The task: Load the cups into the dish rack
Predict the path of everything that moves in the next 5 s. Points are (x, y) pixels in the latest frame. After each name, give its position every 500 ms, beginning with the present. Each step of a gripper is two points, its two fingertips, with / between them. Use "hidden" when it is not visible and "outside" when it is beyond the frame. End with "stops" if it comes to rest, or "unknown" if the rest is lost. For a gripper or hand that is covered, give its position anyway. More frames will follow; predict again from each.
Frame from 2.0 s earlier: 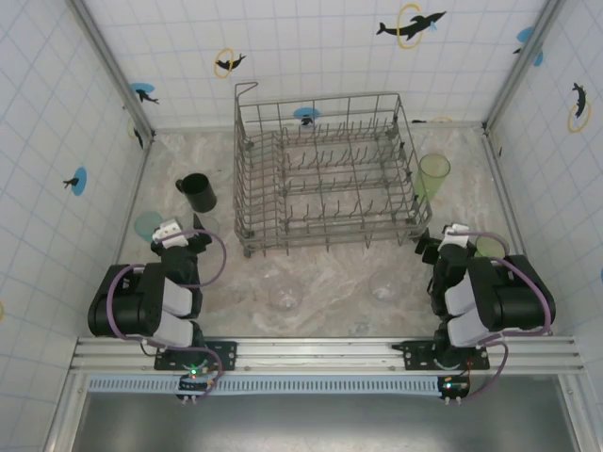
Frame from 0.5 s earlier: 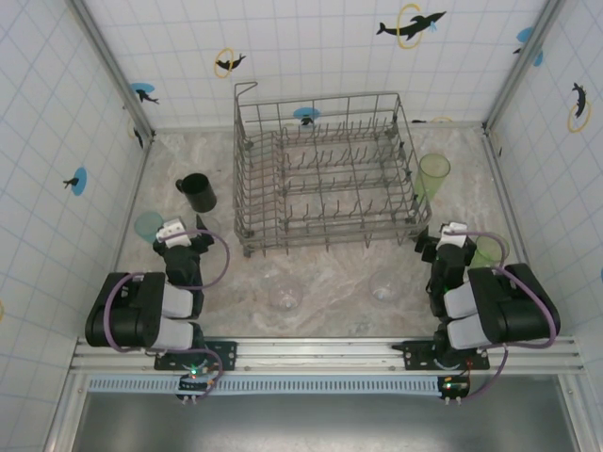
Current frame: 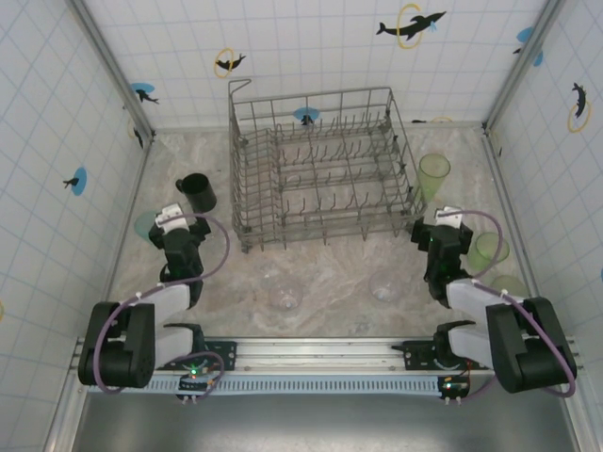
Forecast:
tall green cup: (431, 177) (431, 177) (431, 177) (430, 178) (429, 177) (436, 163) (447, 150) (427, 128) (372, 149) (350, 145) (335, 144)
robot's left gripper: (159, 220)/(192, 207) (156, 206)/(189, 193) (164, 178)/(194, 162) (191, 166)/(218, 151) (213, 158)/(239, 145) (218, 159)/(242, 143) (231, 150)/(251, 132) (255, 143)/(275, 123) (277, 142)/(292, 120) (293, 146)/(303, 121) (302, 144)/(306, 118)
robot's right gripper: (423, 217)/(458, 223) (430, 187)/(466, 196) (451, 156)/(486, 170) (443, 164)/(465, 176) (444, 176)/(444, 176) (454, 167)/(455, 168) (468, 157)/(469, 158) (447, 133)/(448, 134) (392, 153)/(393, 154) (368, 147)/(369, 148) (352, 144)/(353, 145)

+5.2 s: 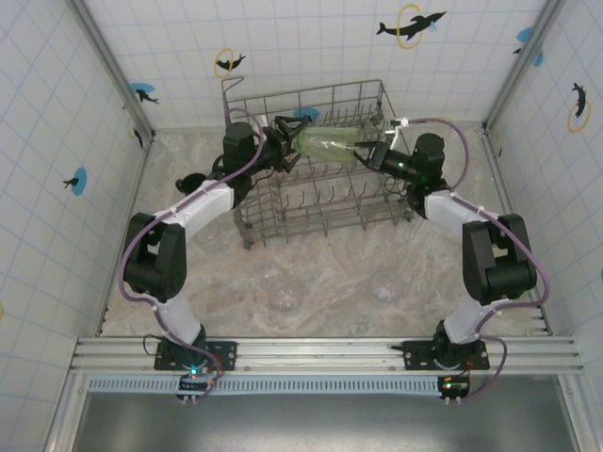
tall green cup: (329, 144) (319, 143) (316, 134) (313, 124) (307, 120) (301, 117) (301, 121) (303, 125) (303, 131) (302, 138) (302, 143)
robot's left gripper: (304, 149)/(308, 122) (311, 150)/(313, 127) (311, 147)/(311, 128) (298, 121)/(308, 108) (277, 105)/(299, 99) (285, 109)/(307, 109) (286, 109)/(309, 111) (290, 108)/(313, 110) (292, 118)/(313, 120) (293, 126)/(314, 128) (288, 139)/(318, 139)
robot's right gripper: (347, 145)/(348, 145) (339, 143)/(339, 143) (339, 143)/(341, 146) (358, 135)/(370, 142) (385, 140)/(401, 152) (407, 153)/(426, 164) (408, 169)/(428, 181) (409, 171)/(430, 182) (410, 170)/(431, 182) (412, 169)/(433, 181) (414, 169)/(436, 182)

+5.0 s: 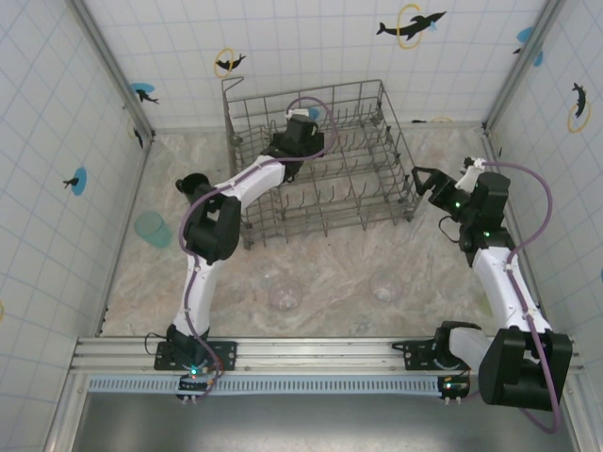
short green cup: (487, 251) (487, 251) (487, 251) (487, 251) (487, 251) (487, 251) (483, 251) (478, 245) (474, 229) (473, 197) (462, 161)
robot's left gripper: (288, 139)/(318, 139) (284, 122)/(316, 117) (268, 152)/(301, 145) (247, 142)/(282, 136) (258, 151)/(292, 147) (259, 150)/(293, 146) (253, 155)/(288, 151) (250, 159)/(284, 155) (250, 163)/(284, 159) (254, 167)/(288, 163) (266, 169)/(298, 164)
robot's right gripper: (414, 169)/(435, 182) (436, 172)/(461, 193) (442, 184)/(471, 205) (455, 196)/(486, 217) (473, 205)/(502, 227) (468, 228)/(490, 245) (463, 234)/(478, 246) (461, 237)/(464, 239) (453, 229)/(454, 230) (457, 197)/(459, 198) (447, 152)/(448, 153)

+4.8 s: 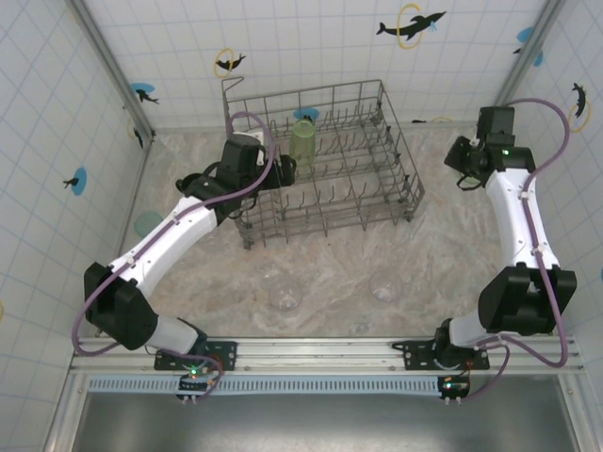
short green cup: (474, 169) (440, 152) (398, 150) (367, 147) (354, 150) (341, 152) (330, 155) (324, 154) (323, 151) (324, 131) (325, 113)
robot's left gripper: (262, 168)/(294, 164) (272, 171)/(302, 163) (280, 167)/(307, 154) (295, 170)/(316, 153) (306, 165)/(319, 144) (314, 158)/(322, 135) (315, 161)/(321, 139) (314, 159)/(317, 141) (314, 160)/(318, 143) (307, 144)/(317, 129) (305, 111)/(322, 101)
robot's right gripper: (457, 158)/(459, 159) (429, 140)/(431, 141) (393, 147)/(394, 147) (366, 143)/(366, 143) (352, 147)/(352, 147) (344, 151)/(344, 151) (333, 155)/(333, 155) (328, 151)/(328, 151) (328, 151)/(328, 152) (351, 142)/(356, 148) (386, 149)/(402, 161)

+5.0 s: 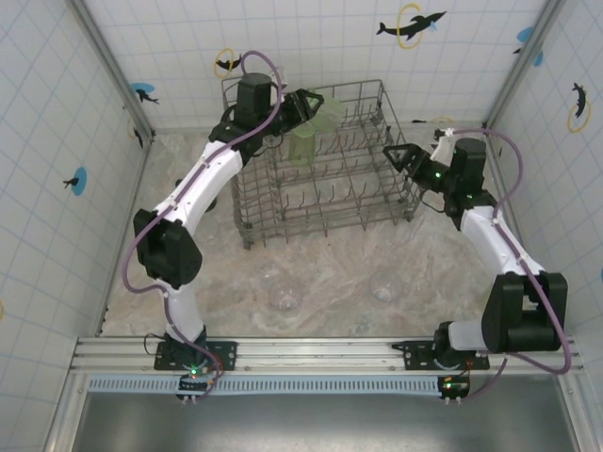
short green cup: (325, 113) (336, 109) (345, 122) (335, 128) (336, 139) (337, 142) stops
robot's left gripper: (305, 111)/(322, 100) (320, 105)/(339, 100) (333, 116)/(354, 117) (327, 120)/(348, 123) (325, 131)/(345, 133) (321, 134)/(350, 137) (321, 112)/(352, 109) (310, 120)/(341, 117) (287, 141)/(319, 138) (282, 149)/(314, 147) (279, 152)/(310, 150)
robot's right gripper: (385, 149)/(402, 161) (409, 157)/(429, 171) (417, 164)/(438, 178) (417, 168)/(438, 182) (417, 170)/(438, 185) (417, 173)/(439, 188) (419, 181)/(444, 196) (411, 179)/(429, 185) (409, 189)/(422, 192) (408, 201)/(419, 203) (403, 207)/(416, 210)

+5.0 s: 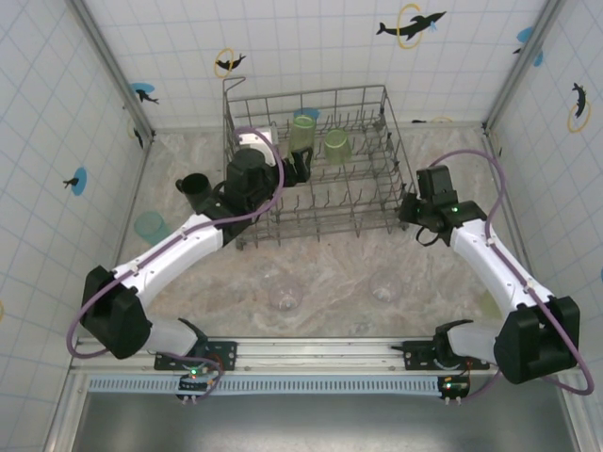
pale yellow-green cup: (502, 296) (502, 296) (502, 296) (502, 296) hidden hidden hidden hidden hidden (447, 173) (395, 145)
robot's left gripper: (279, 152)/(310, 150) (269, 152)/(301, 151) (273, 161)/(305, 161) (276, 164)/(307, 165) (280, 169)/(311, 170) (282, 171)/(313, 172) (282, 174)/(313, 174) (285, 173)/(316, 170) (284, 161)/(314, 155) (281, 150)/(311, 139) (277, 150)/(299, 131)
robot's right gripper: (403, 207)/(416, 210) (420, 207)/(447, 217) (461, 222)/(496, 243) (477, 247)/(507, 274) (473, 259)/(497, 281) (484, 268)/(485, 270) (482, 259)/(483, 260) (463, 242)/(464, 243) (462, 197)/(463, 198) (444, 158)/(445, 158) (395, 136)/(395, 137)

